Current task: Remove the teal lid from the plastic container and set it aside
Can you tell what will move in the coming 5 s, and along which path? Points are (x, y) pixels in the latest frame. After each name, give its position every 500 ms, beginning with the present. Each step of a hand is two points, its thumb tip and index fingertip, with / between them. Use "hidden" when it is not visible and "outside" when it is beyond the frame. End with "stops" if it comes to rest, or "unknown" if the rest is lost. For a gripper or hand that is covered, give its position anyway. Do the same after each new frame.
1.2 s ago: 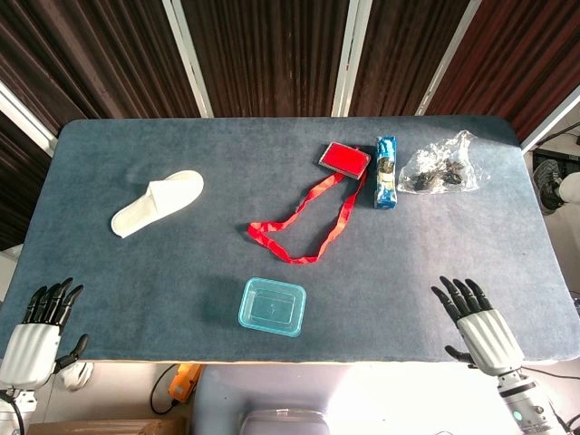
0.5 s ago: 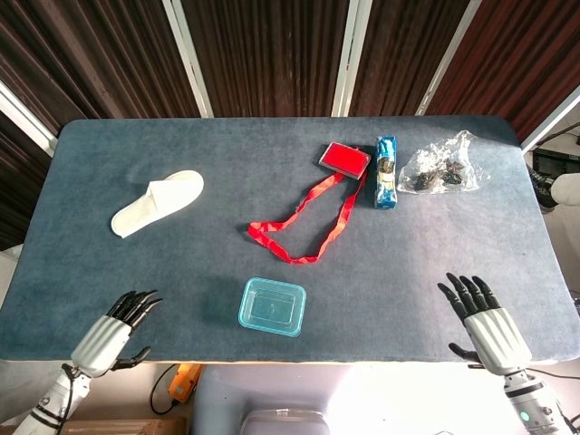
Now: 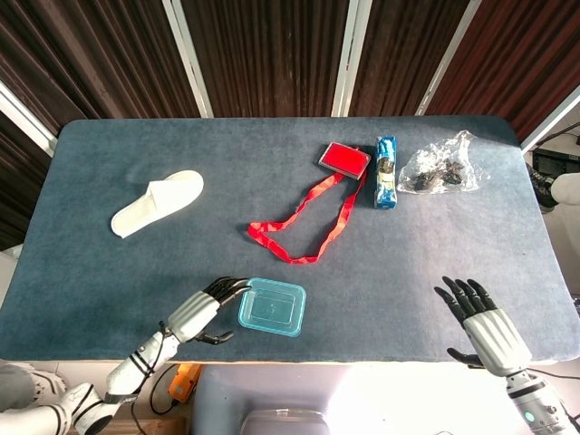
teal plastic lid: (272, 306) (274, 304) (276, 302) (277, 299) (275, 297) (278, 295) stops
clear plastic container: (272, 306) (274, 304) (276, 301) (277, 299) (275, 297) (278, 295) stops
left robot hand: (233, 334)/(251, 287) (252, 327)/(269, 280) (261, 324)/(276, 275) (262, 324)/(274, 272) (261, 323)/(272, 271) (265, 321)/(275, 270) stops
right robot hand: (448, 350)/(435, 288) (449, 351)/(436, 289) (449, 352)/(436, 289) (438, 350)/(422, 290) (390, 338)/(367, 291) (342, 324)/(324, 299) (321, 322)/(307, 304) (312, 321)/(300, 306) (305, 320)/(296, 307) stops

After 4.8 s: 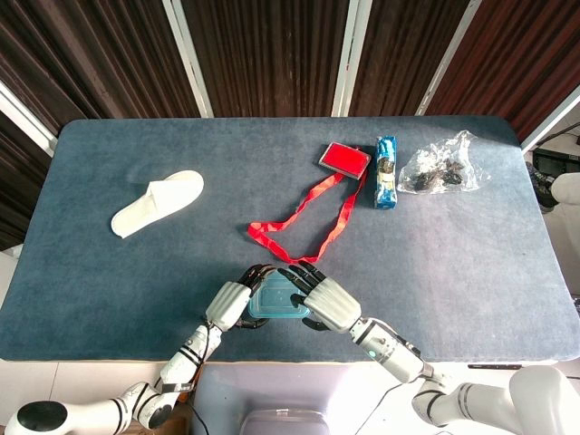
teal plastic lid: (278, 294) (280, 293) (280, 292) (280, 292) (277, 293) (276, 295) (276, 295) (279, 285) (300, 267) (338, 255) (359, 263)
left robot hand: (268, 319)/(276, 268) (268, 319)/(276, 268) (268, 318)/(276, 268) (268, 320)/(276, 270) (268, 320)/(277, 270) (268, 324)/(279, 274) (269, 326)/(279, 276) (265, 320)/(278, 272) (249, 309)/(259, 264) (219, 301)/(226, 256) (202, 301)/(206, 255)
right robot hand: (303, 319)/(295, 305) (304, 317)/(296, 303) (303, 315)/(295, 301) (305, 309)/(294, 291) (301, 311)/(292, 299) (300, 312)/(292, 301) (295, 304)/(293, 295) (299, 300)/(295, 289) (322, 284)/(317, 273) (360, 273)/(354, 260) (374, 277)/(369, 266)

